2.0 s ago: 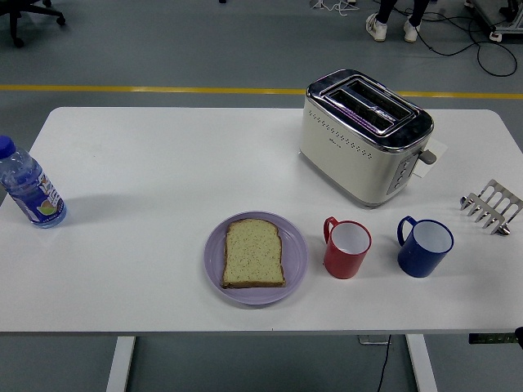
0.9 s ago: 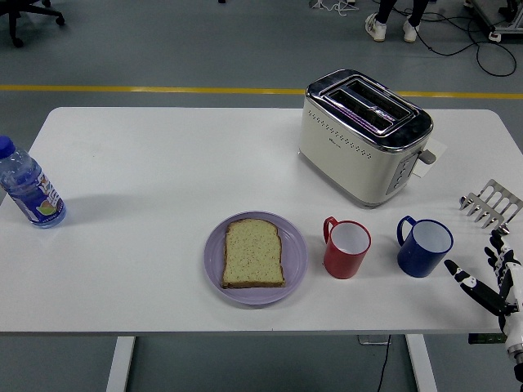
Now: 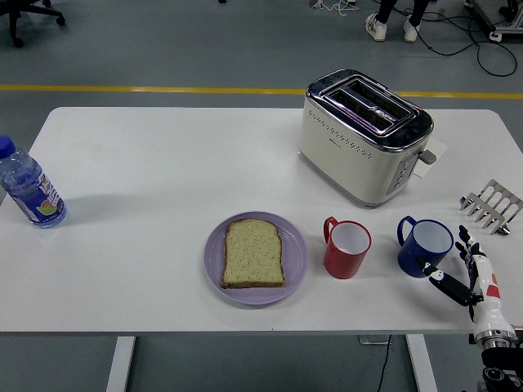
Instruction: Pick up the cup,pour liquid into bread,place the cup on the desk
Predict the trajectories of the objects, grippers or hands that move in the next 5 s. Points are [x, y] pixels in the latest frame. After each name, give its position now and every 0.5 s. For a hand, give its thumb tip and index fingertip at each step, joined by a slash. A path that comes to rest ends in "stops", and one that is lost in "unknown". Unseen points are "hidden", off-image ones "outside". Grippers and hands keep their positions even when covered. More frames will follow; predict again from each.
blue mug: [425, 247] [425, 247] [425, 247] [425, 247] [425, 247] [425, 247] [427, 245] [431, 243] [436, 243] [442, 238] [447, 225]
five-fingered robot hand: [418, 260]/[462, 228] [404, 251]/[448, 221] [400, 249]/[444, 221] [400, 247]/[446, 219] [399, 245]/[445, 218] [396, 243]/[443, 212] [400, 239]/[447, 211] [406, 239]/[449, 212] [412, 240]/[448, 215] [418, 235]/[452, 214] [422, 223]/[458, 201]

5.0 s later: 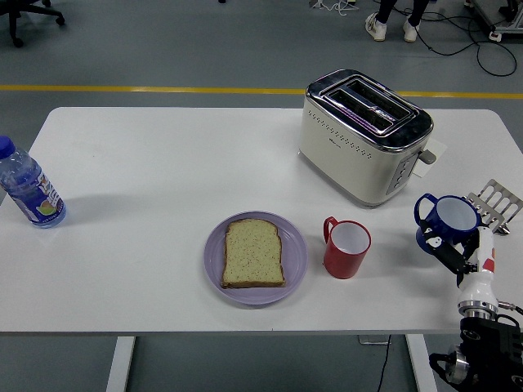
blue mug: [447, 225] [452, 179] [416, 158] [361, 161] [337, 165] [314, 171] [290, 181] [283, 177] [278, 186] [284, 170] [296, 141]
five-fingered robot hand: [422, 223]/[458, 201] [423, 181]/[462, 155] [390, 168]/[427, 127] [340, 182]/[365, 134] [324, 189]/[333, 137] [307, 195]/[303, 144] [293, 202]/[271, 160] [288, 195]/[261, 162] [285, 203]/[257, 171] [284, 189]/[266, 150] [280, 167]/[288, 110]

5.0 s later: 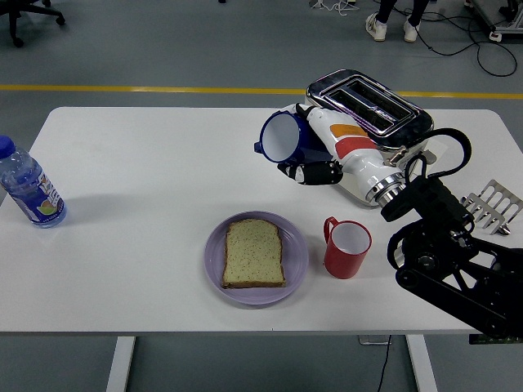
blue mug: [296, 141] [379, 113] [448, 143] [469, 180] [462, 210] [448, 226] [440, 236] [432, 240] [427, 241] stops
five-fingered robot hand: [280, 167]/[288, 110] [351, 123]/[390, 79] [418, 146]/[458, 117] [440, 181]/[480, 157] [435, 210]/[473, 189] [422, 225]/[458, 204] [414, 234]/[451, 214] [407, 240]/[443, 219] [403, 242]/[439, 218] [402, 241]/[439, 217] [401, 242]/[440, 213]

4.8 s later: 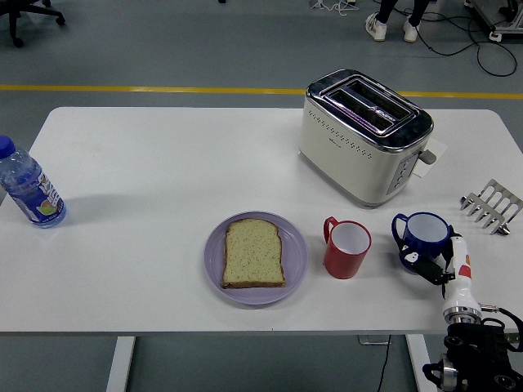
five-fingered robot hand: [400, 243]/[438, 217] [402, 240]/[443, 207] [400, 242]/[442, 207] [403, 243]/[447, 206] [404, 232]/[452, 190] [418, 197]/[475, 156] [473, 185]/[491, 143] [503, 190]/[490, 146] [496, 203]/[478, 161] [497, 208]/[480, 168] [498, 213]/[483, 173]

